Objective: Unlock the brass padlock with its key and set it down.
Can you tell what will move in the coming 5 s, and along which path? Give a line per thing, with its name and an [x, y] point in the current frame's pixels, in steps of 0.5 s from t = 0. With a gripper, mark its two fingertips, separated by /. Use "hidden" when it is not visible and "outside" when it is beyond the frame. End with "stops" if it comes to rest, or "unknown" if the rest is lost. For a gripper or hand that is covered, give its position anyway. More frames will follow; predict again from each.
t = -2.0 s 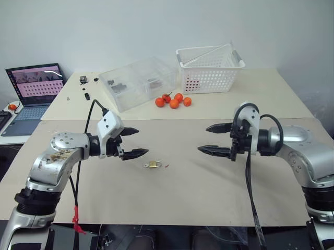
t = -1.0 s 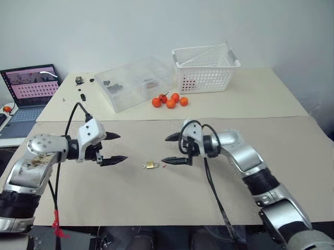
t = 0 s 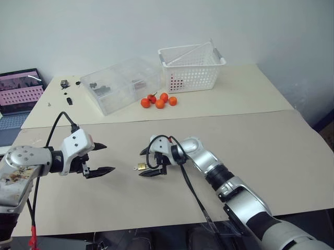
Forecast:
brass padlock: [144, 166] [142, 167] [145, 164] [165, 152] [176, 147] [181, 146] [183, 146] [185, 145] [185, 143] stops
small silver key: [136, 168] [134, 169] [137, 166] [156, 154] [167, 148] [172, 146] [173, 145] [174, 144] [175, 142] [173, 143] [174, 140]
left gripper: [108, 147]/[115, 168] [105, 147]/[113, 168] [109, 145]/[117, 165] [131, 137]/[140, 153] [148, 149]/[154, 154] [157, 155]/[161, 159] [160, 154]/[162, 157] [159, 145]/[161, 147] [162, 142]/[166, 142] [166, 142]/[171, 143] [171, 144]/[176, 144]
right gripper: [139, 154]/[138, 174] [140, 158]/[138, 174] [142, 160]/[141, 168] [160, 147]/[160, 157] [171, 142]/[171, 152] [177, 141]/[176, 151] [179, 140]/[177, 151] [181, 139]/[179, 150] [181, 138]/[179, 149] [180, 138]/[177, 148] [181, 135]/[178, 146]

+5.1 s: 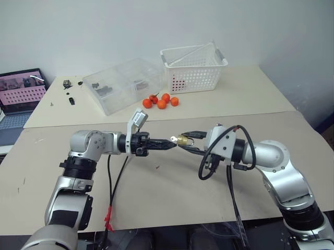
left gripper: [172, 144]/[177, 145] [171, 145]/[176, 147] [171, 144]/[176, 145] [172, 142]/[176, 142] [173, 141]/[176, 140] [174, 141]/[175, 141] [174, 141]/[175, 142] [173, 142]/[175, 143] [176, 139]/[177, 140] stops

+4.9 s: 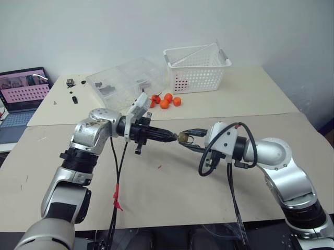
brass padlock: [185, 138] [185, 138] [185, 140] [184, 142] [184, 144] [184, 144] [183, 144] [183, 144] [183, 144] [181, 143] [178, 141]
small silver key: [175, 136] [175, 137] [175, 139] [174, 140] [174, 142] [173, 143] [173, 142] [173, 142] [173, 142] [171, 141] [168, 139]
left gripper: [176, 137]/[177, 139] [177, 137]/[177, 139] [177, 139]/[177, 141] [174, 140]/[174, 146] [171, 142]/[171, 151] [175, 145]/[180, 154] [178, 141]/[183, 146] [180, 141]/[184, 146] [180, 143]/[184, 146] [178, 142]/[181, 146] [175, 140]/[178, 144]
right gripper: [182, 132]/[178, 143] [182, 132]/[178, 143] [182, 134]/[178, 145] [181, 136]/[178, 146] [180, 138]/[177, 148] [180, 138]/[177, 148] [180, 138]/[176, 148] [180, 138]/[176, 149] [180, 137]/[176, 150] [181, 136]/[177, 149] [184, 136]/[182, 140]

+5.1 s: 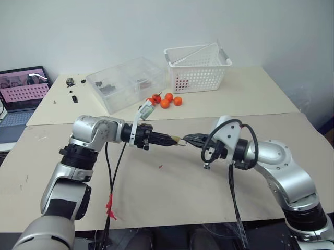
brass padlock: [177, 141] [179, 142] [178, 142] [178, 142] [176, 142] [174, 143] [169, 146] [173, 155] [179, 159] [179, 161] [177, 163]
small silver key: [168, 139] [169, 140] [169, 140] [169, 140] [167, 140] [165, 140] [160, 145] [165, 153] [172, 156] [172, 159] [170, 162]
left gripper: [175, 140]/[177, 143] [176, 141]/[178, 144] [176, 140]/[178, 144] [175, 140]/[178, 144] [174, 140]/[177, 143] [172, 140]/[175, 144] [167, 145]/[170, 148] [171, 153]/[174, 156] [178, 155]/[182, 158] [180, 158]/[183, 160] [174, 160]/[182, 160]
right gripper: [184, 136]/[183, 139] [182, 132]/[181, 134] [182, 137]/[180, 139] [181, 140]/[180, 142] [181, 143]/[179, 144] [183, 143]/[181, 148] [184, 140]/[180, 161] [187, 143]/[182, 169] stops

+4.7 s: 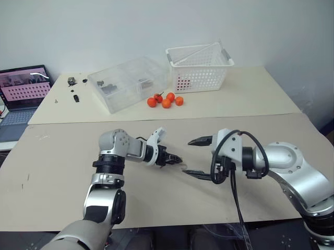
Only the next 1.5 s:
small silver key: [172, 160] [168, 164] [168, 166] [167, 166]
left gripper: [180, 159]/[183, 161] [171, 161]/[181, 159] [154, 148]/[163, 148] [136, 140]/[141, 152]
right gripper: [188, 144]/[182, 171] [186, 143]/[181, 170] [185, 145]/[180, 172] [199, 144]/[195, 168]

